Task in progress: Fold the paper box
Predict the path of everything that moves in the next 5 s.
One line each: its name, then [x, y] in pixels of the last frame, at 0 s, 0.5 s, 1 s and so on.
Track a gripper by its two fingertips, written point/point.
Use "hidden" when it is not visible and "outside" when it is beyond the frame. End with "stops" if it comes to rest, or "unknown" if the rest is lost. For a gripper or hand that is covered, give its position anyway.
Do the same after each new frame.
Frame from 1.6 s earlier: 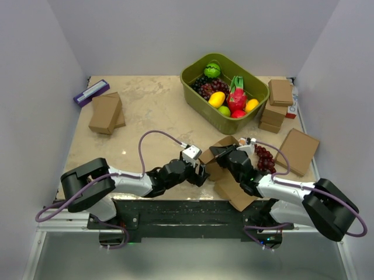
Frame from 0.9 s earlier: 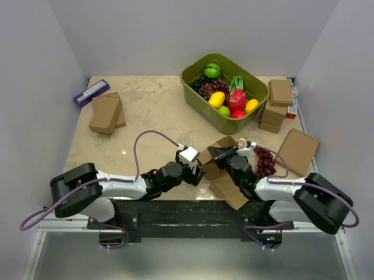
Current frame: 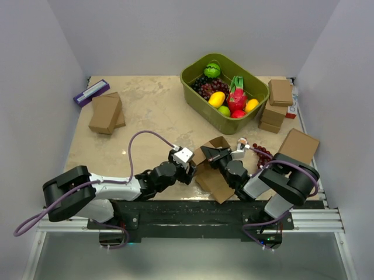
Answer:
brown paper box with open flaps: [214, 170] [215, 170] [215, 171] [215, 171] [208, 171] [195, 172] [190, 172] stops
robot's left gripper: [184, 159]/[196, 168] [182, 162]/[194, 172] [189, 163]/[199, 170] [190, 160]/[199, 164] [188, 156]/[193, 157] [183, 151]/[184, 151] [180, 155]/[181, 155] [181, 155]/[181, 156] [180, 156]/[181, 157] [177, 157]/[183, 160] [180, 154]/[185, 156]
robot's right gripper: [202, 147]/[202, 147] [202, 147]/[202, 147] [203, 147]/[203, 147] [205, 147]/[205, 147] [207, 147]/[209, 152] [208, 148]/[216, 154] [214, 165]/[228, 168] [210, 168]/[223, 170] [219, 169]/[220, 170] stops

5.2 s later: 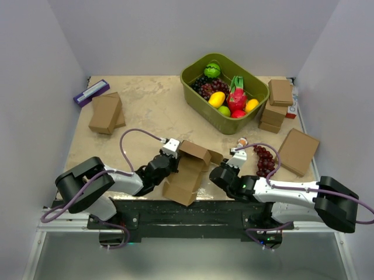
robot's left gripper: [180, 154]/[181, 154] [180, 152]/[180, 152] [179, 153]/[182, 154] [174, 155]/[190, 163] [171, 146]/[186, 153] [175, 144]/[186, 149] [176, 141]/[186, 145] [179, 146]/[184, 148] [178, 147]/[184, 150] [171, 130]/[185, 136] [175, 144]/[186, 149]
robot's right gripper: [218, 169]/[220, 169] [218, 169]/[219, 170] [218, 169]/[220, 169] [211, 166]/[227, 169] [204, 152]/[216, 154] [201, 147]/[210, 149] [203, 151]/[211, 153] [205, 154]/[212, 155] [204, 153]/[212, 156] [197, 149]/[210, 152] [198, 152]/[210, 156]

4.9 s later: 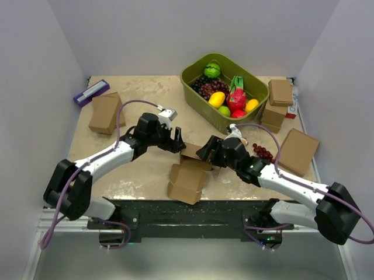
brown paper box with open flaps: [191, 173] [193, 175] [195, 177] [195, 178] [195, 178] [196, 172] [197, 171] [198, 170] [198, 167] stops
robot's left gripper: [172, 141]/[185, 146] [179, 150]/[186, 153] [179, 155]/[185, 158] [178, 155]/[184, 158] [176, 154]/[186, 159] [175, 154]/[185, 159] [176, 154]/[184, 159] [175, 148]/[184, 152] [177, 149]/[184, 151] stops
robot's right gripper: [197, 152]/[210, 157] [199, 153]/[207, 157] [195, 150]/[199, 153] [195, 149]/[204, 155] [205, 155]/[214, 157] [196, 163]/[204, 162] [201, 162]/[212, 161] [203, 156]/[214, 153] [202, 155]/[213, 152] [199, 153]/[209, 150] [195, 153]/[204, 149]

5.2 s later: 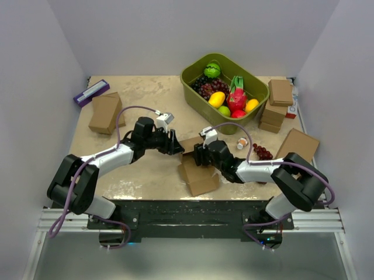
brown paper box with open flaps: [198, 166] [197, 166] [195, 166] [195, 165] [195, 164] [195, 164] [195, 164] [197, 160] [193, 163] [188, 166] [188, 166]
robot's left gripper: [178, 147]/[184, 150] [177, 146]/[183, 149] [176, 145]/[182, 147] [176, 145]/[182, 147] [176, 145]/[182, 147] [176, 145]/[182, 147] [176, 145]/[182, 147] [175, 144]/[181, 146] [171, 141]/[178, 144] [181, 137]/[189, 144] [196, 178]/[201, 182]
robot's right gripper: [193, 155]/[201, 151] [189, 159]/[201, 153] [198, 167]/[204, 164] [208, 173]/[212, 172] [206, 171]/[214, 170] [209, 157]/[222, 157] [217, 150]/[219, 150] [212, 145]/[212, 145] [210, 151]/[210, 151] [210, 155]/[210, 155] [210, 154]/[210, 154]

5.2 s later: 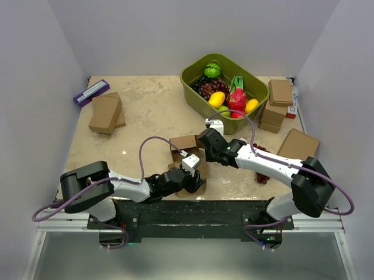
brown paper box with open flaps: [188, 166] [190, 167] [190, 169] [190, 168] [192, 171] [192, 173] [192, 174] [192, 174] [192, 174] [192, 174] [189, 176]
robot's left gripper: [200, 176]/[205, 180] [205, 178]/[207, 180] [206, 178]/[208, 179] [209, 172]/[211, 173] [209, 175]/[210, 176] [209, 176]/[210, 177] [209, 173]/[214, 179] [195, 167]/[206, 177] [160, 155]/[176, 159] [156, 160]/[171, 160] [165, 160]/[174, 160]
robot's right gripper: [210, 154]/[210, 154] [210, 156]/[210, 156] [209, 157]/[209, 157] [210, 157]/[210, 157] [209, 160]/[209, 160] [204, 164]/[211, 163] [209, 152]/[227, 151] [207, 139]/[224, 139] [207, 144]/[224, 143] [203, 136]/[219, 136] [203, 144]/[217, 143]

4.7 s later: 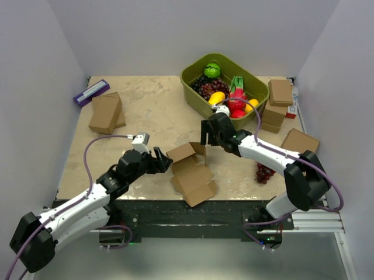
brown paper box with open flaps: [192, 174] [188, 178] [184, 184] [184, 183] [183, 184] [183, 184] [184, 184] [186, 184] [186, 183] [187, 182] [189, 181]
robot's left gripper: [158, 159]/[172, 160] [169, 159]/[176, 159] [173, 159]/[178, 159] [171, 158]/[177, 159] [174, 159]/[180, 160] [176, 162]/[181, 163] [172, 157]/[180, 159] [170, 151]/[179, 154] [172, 157]/[180, 160] stops
robot's right gripper: [203, 138]/[218, 137] [204, 147]/[217, 147] [203, 156]/[215, 158] [215, 159]/[228, 163] [206, 171]/[219, 174] [203, 170]/[217, 174] [206, 165]/[221, 169] [202, 173]/[215, 172] [198, 175]/[212, 171] [193, 171]/[206, 165] [189, 167]/[202, 160]

